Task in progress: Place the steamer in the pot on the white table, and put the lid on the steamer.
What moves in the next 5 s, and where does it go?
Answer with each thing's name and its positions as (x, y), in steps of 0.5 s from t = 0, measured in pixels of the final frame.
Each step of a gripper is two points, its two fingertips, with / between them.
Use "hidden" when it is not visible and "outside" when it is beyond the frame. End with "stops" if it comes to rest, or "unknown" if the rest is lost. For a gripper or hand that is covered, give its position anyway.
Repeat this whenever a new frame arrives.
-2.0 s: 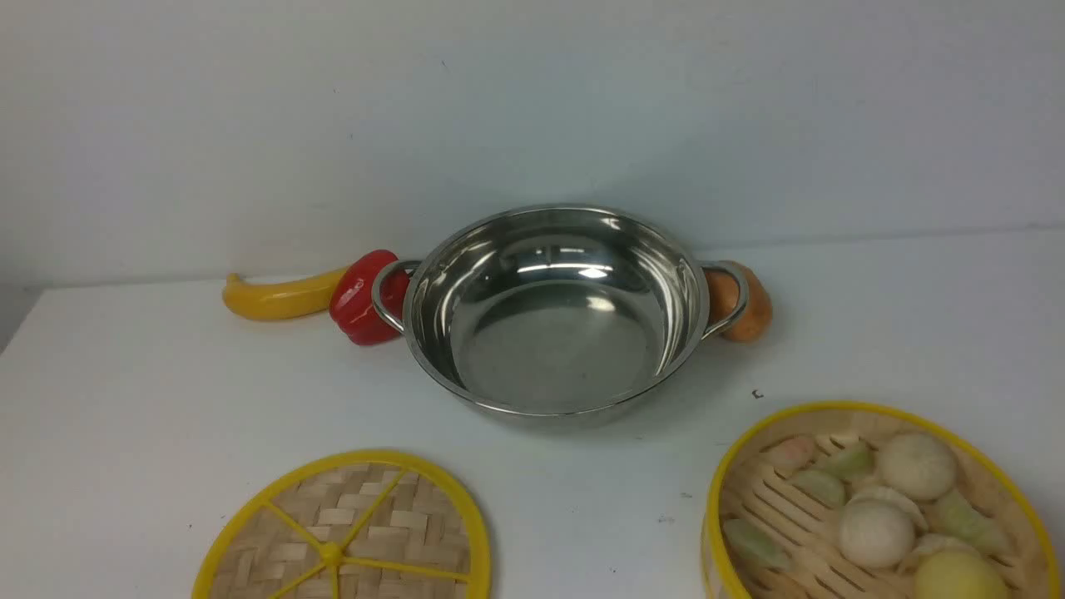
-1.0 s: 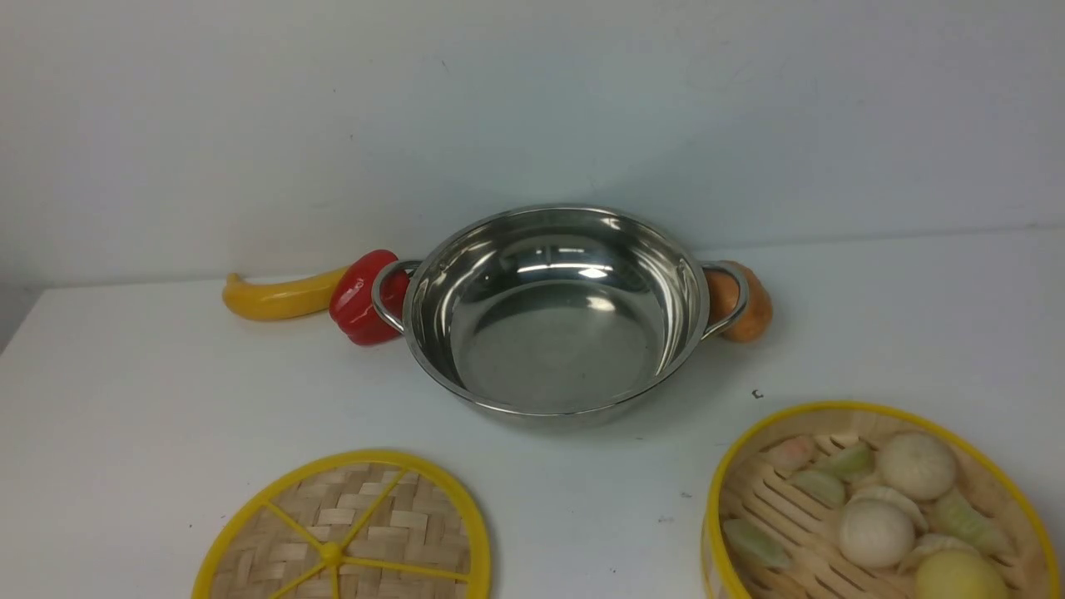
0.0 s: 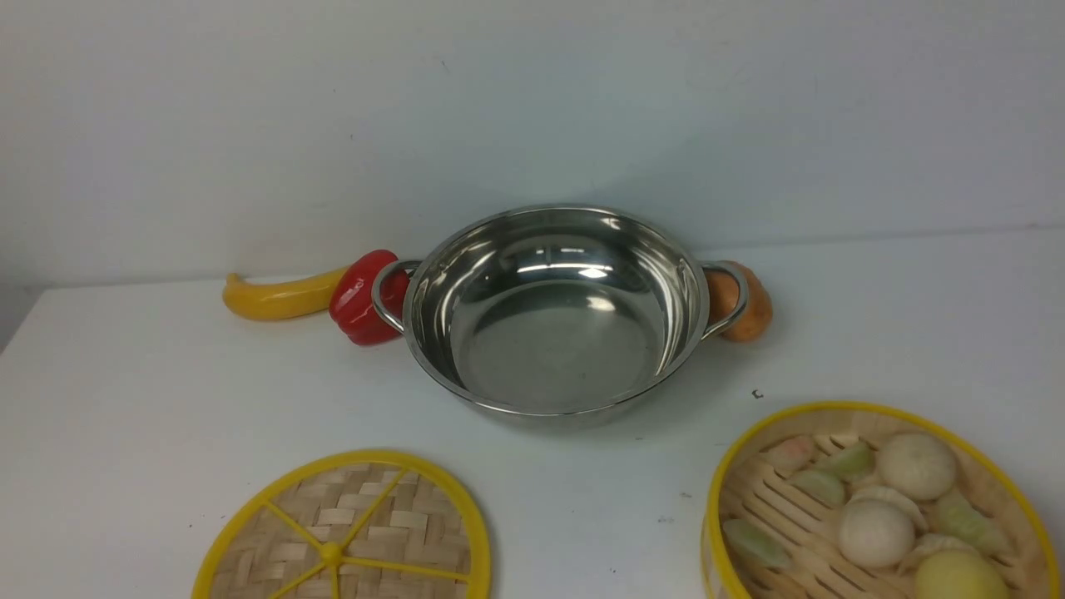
bamboo steamer with dumplings: (882, 541) (882, 541) (882, 541) (882, 541) (882, 541) (882, 541) (882, 541) (882, 541) (884, 546) (892, 569) (903, 510)
robot's right gripper: outside outside outside outside outside (1031, 566)/outside (1025, 575)/outside (1035, 577)/outside (1024, 595)/outside (1046, 594)/(1055, 594) (1051, 496)/(1060, 495)

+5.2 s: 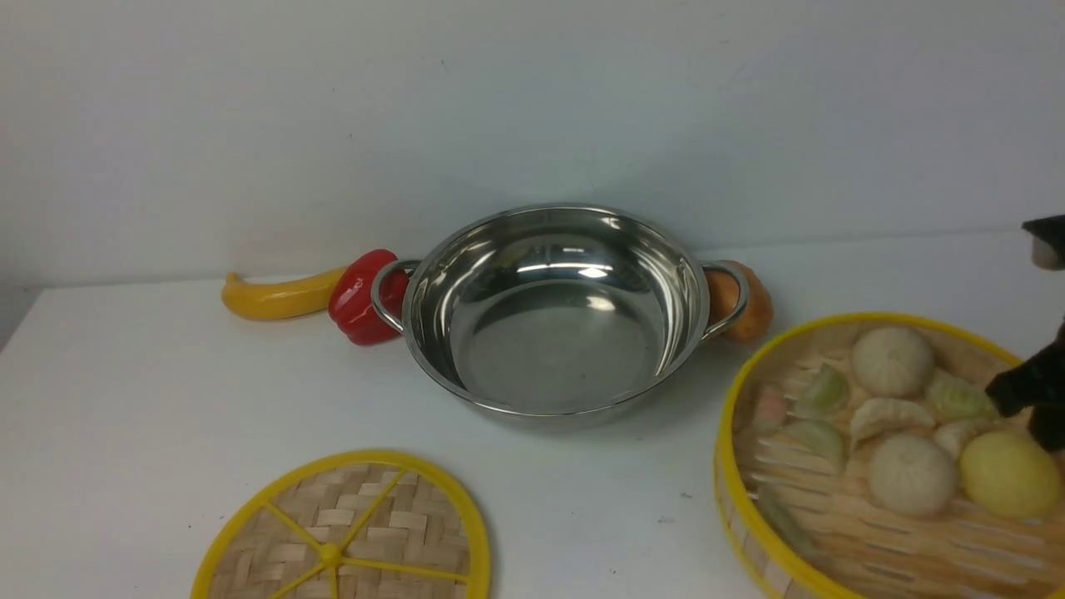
bamboo steamer with dumplings: (907, 478) (882, 408) (836, 385) (763, 345) (686, 335) (638, 319) (593, 275) (547, 231) (539, 226) (554, 246) (560, 262)
robot's right gripper: (1048, 440)/(1057, 439) (1006, 351)/(1014, 348) (958, 241)/(964, 238) (847, 270)/(852, 265) (750, 239)/(754, 234) (718, 223)/(724, 219) (683, 229)/(689, 228) (647, 207)/(654, 208) (652, 225)/(658, 225) (666, 238)/(672, 238) (666, 255)/(673, 255)

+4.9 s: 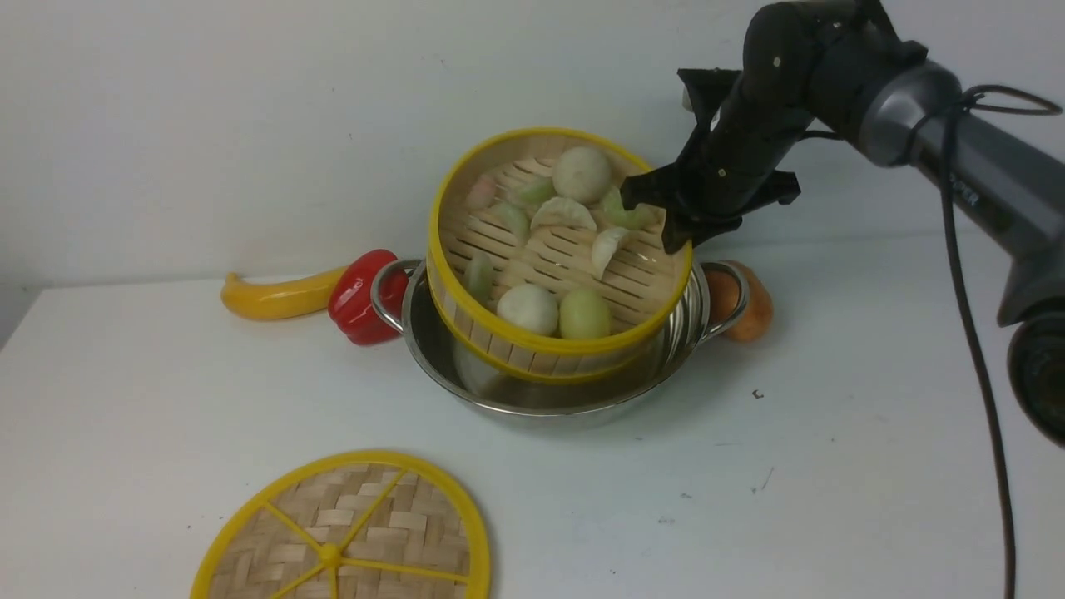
bamboo steamer with dumplings: (559, 256) (564, 285) (564, 295) (561, 304) stops
robot's right gripper: (667, 247)/(673, 247) (667, 274)/(673, 274) (666, 283)/(672, 282) (643, 277)/(673, 276) (646, 147)/(688, 143) outside outside outside (909, 141)/(927, 136) outside outside

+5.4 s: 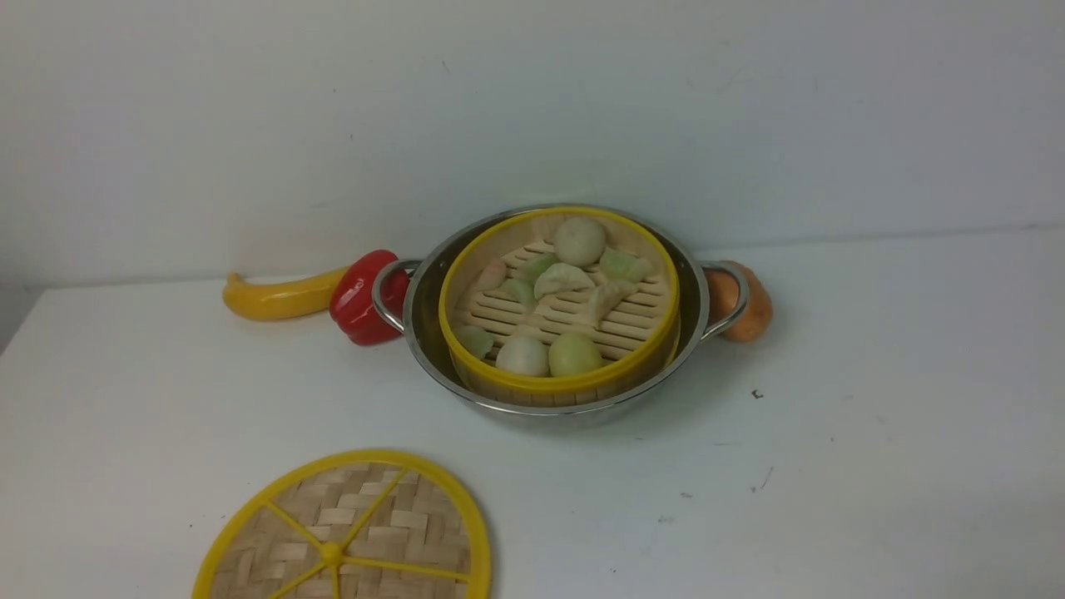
robot's left gripper: outside outside outside outside outside/(12, 553) outside/(15, 533) outside (204, 517)/(237, 517) (255, 477)/(282, 479) (298, 497)/(341, 514) (357, 528)/(398, 532)

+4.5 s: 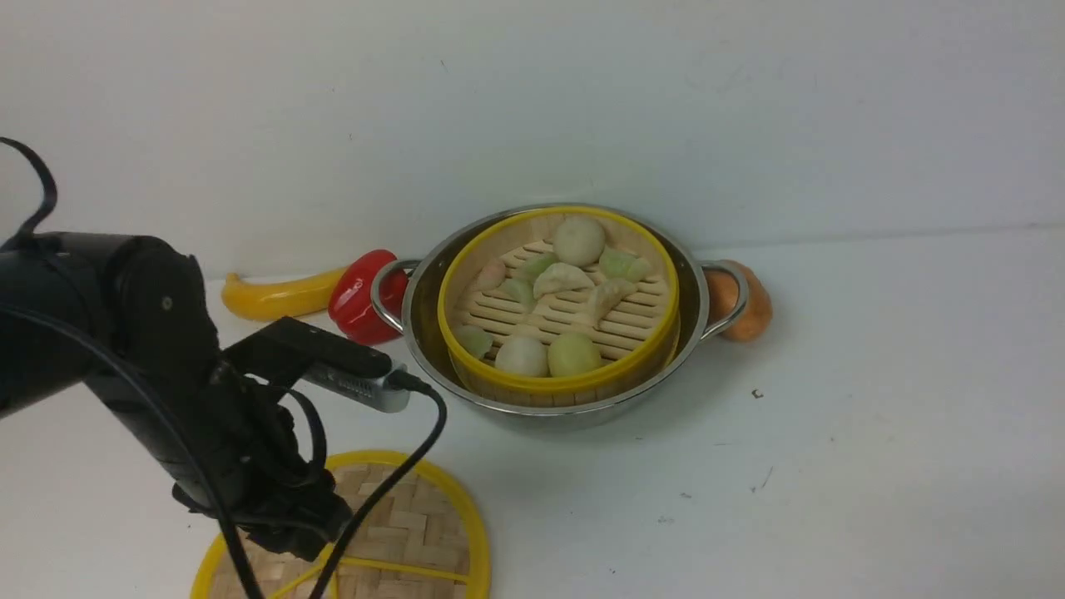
woven lid with yellow rim: (338, 564) (338, 564) (338, 564) (333, 567) (326, 571) (286, 461) (420, 253) (544, 266) (543, 275) (546, 286) (546, 277)
robot's left gripper: (298, 497)/(341, 514) (357, 528)/(398, 532) (344, 517)/(382, 519) (335, 532)/(373, 533) (346, 535)/(361, 536) (286, 413)/(301, 418) (426, 175)/(439, 181) (543, 224)/(553, 231) (547, 221)/(556, 229) (551, 235)/(560, 244) (551, 225)/(559, 234)

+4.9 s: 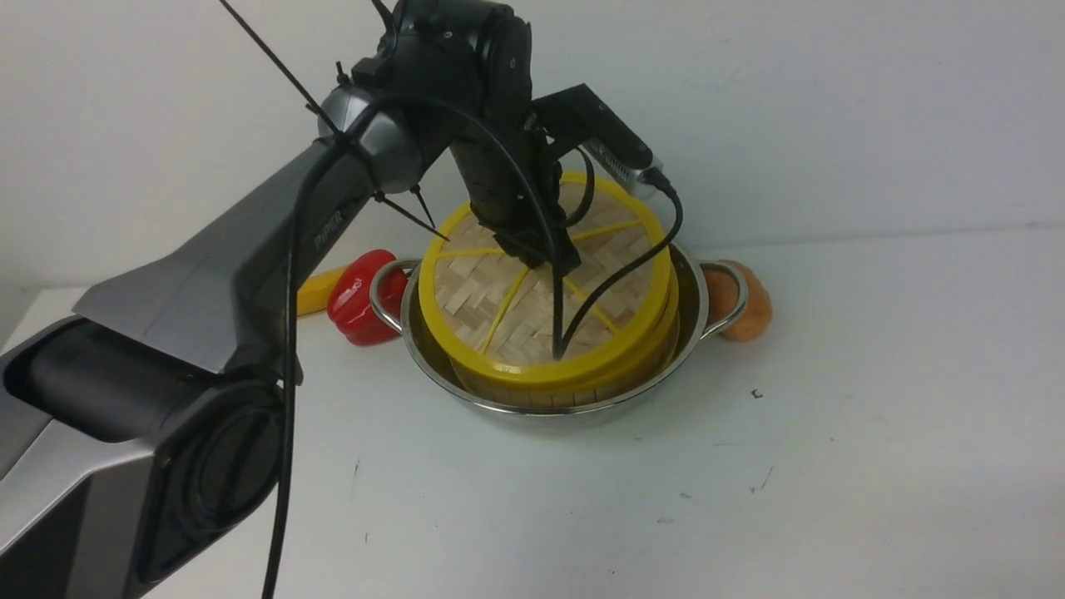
woven lid with yellow rim: (546, 280) (548, 266) (543, 245) (574, 171) (556, 213) (543, 282) (540, 276) (548, 267) (549, 265) (549, 271) (551, 288)
robot's left gripper: (549, 227)/(558, 236) (555, 211)/(563, 221) (550, 194)/(559, 203) (571, 121)/(581, 129) (550, 157)/(563, 163) (544, 241)/(555, 248) (544, 221)/(554, 230) (552, 217)/(561, 226) (554, 213)/(563, 221) (553, 214)/(563, 223) (560, 233)/(568, 242)

